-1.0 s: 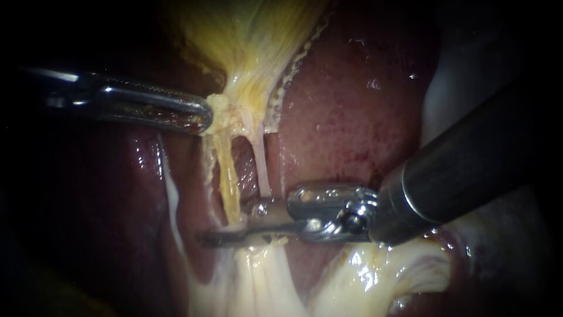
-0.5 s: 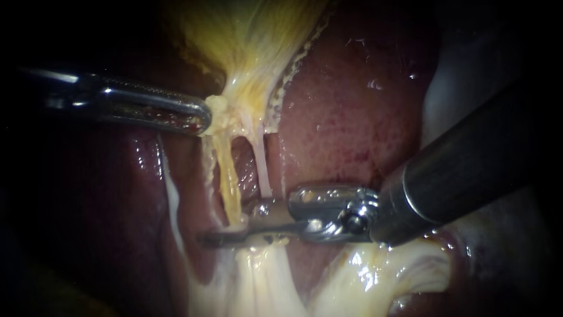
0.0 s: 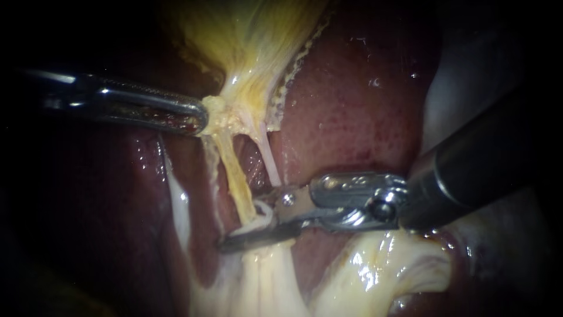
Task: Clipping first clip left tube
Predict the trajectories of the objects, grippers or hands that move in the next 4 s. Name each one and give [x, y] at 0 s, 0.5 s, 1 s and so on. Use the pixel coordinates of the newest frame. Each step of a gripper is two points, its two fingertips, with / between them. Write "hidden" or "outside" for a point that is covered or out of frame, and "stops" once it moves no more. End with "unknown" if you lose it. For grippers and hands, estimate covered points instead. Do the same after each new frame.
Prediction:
white surgical clip: [250, 218] [267, 209] [242, 226] [244, 239] [246, 234] [240, 221] [239, 232] [237, 240] [236, 241]
yellow tube (cystic duct): [237, 180] [235, 180] [230, 184] [229, 189] [231, 188] [231, 184] [231, 186] stops
right gripper: [220, 247]/[228, 209] [233, 240]/[239, 198] [211, 260]/[211, 222] [215, 280]/[205, 240] [220, 275]/[207, 235] [215, 260]/[202, 221] [215, 272]/[201, 233] [210, 270]/[206, 244] [206, 265]/[208, 249]

